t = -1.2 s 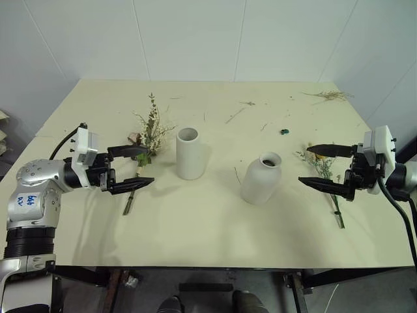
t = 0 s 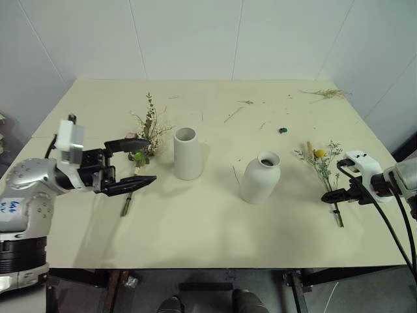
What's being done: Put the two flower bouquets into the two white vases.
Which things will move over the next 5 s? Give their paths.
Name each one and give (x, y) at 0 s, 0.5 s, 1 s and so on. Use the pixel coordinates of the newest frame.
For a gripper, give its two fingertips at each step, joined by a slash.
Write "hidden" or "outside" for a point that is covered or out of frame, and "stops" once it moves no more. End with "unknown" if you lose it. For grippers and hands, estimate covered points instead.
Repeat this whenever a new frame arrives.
slim bouquet with yellow flower: (325, 177) (318, 163) (313, 113) (292, 114) (271, 115) (269, 117) (273, 117) (273, 117) (275, 118) stops
full bouquet with pink rose: (143, 149) (143, 149) (143, 149) (143, 149) (143, 149) (143, 149) (143, 149) (146, 154) (146, 122) (149, 54) (161, 40)
left gripper: (150, 143)/(157, 177) (158, 132)/(161, 169) (166, 127)/(167, 163) (165, 127)/(168, 161) (164, 127)/(169, 159) (136, 131)/(150, 154) (133, 167)/(143, 176) (136, 176)/(141, 181) (140, 154)/(143, 157) (158, 101)/(160, 103) (182, 84)/(185, 87)
right gripper: (324, 195)/(321, 200) (321, 181)/(319, 184) (313, 143)/(311, 145) (296, 142)/(289, 149) (279, 140)/(266, 152) (300, 131)/(283, 152) (314, 128)/(306, 161) (307, 140)/(303, 177) (300, 151)/(296, 188) (300, 149)/(292, 183) (303, 145)/(290, 176)

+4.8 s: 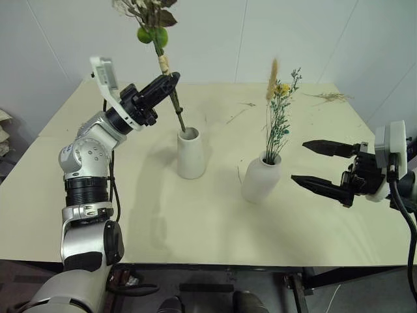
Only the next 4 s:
full bouquet with pink rose: (155, 31) (167, 46) (166, 39) (180, 59) (145, 82) (157, 74) (197, 75) (201, 76) (201, 76)
left gripper: (177, 73)/(180, 76) (187, 91)/(190, 94) (187, 80)/(190, 83) (197, 98)/(201, 103) (179, 100)/(194, 119) (166, 115)/(176, 141) (190, 116)/(199, 139) (158, 113)/(165, 142) (145, 142)/(148, 172)
right gripper: (302, 144)/(291, 177) (305, 146)/(290, 176) (307, 147)/(291, 177) (306, 146)/(289, 177) (311, 145)/(294, 174) (309, 144)/(292, 173) (305, 145)/(288, 174) (308, 147)/(292, 177) (318, 148)/(308, 181)

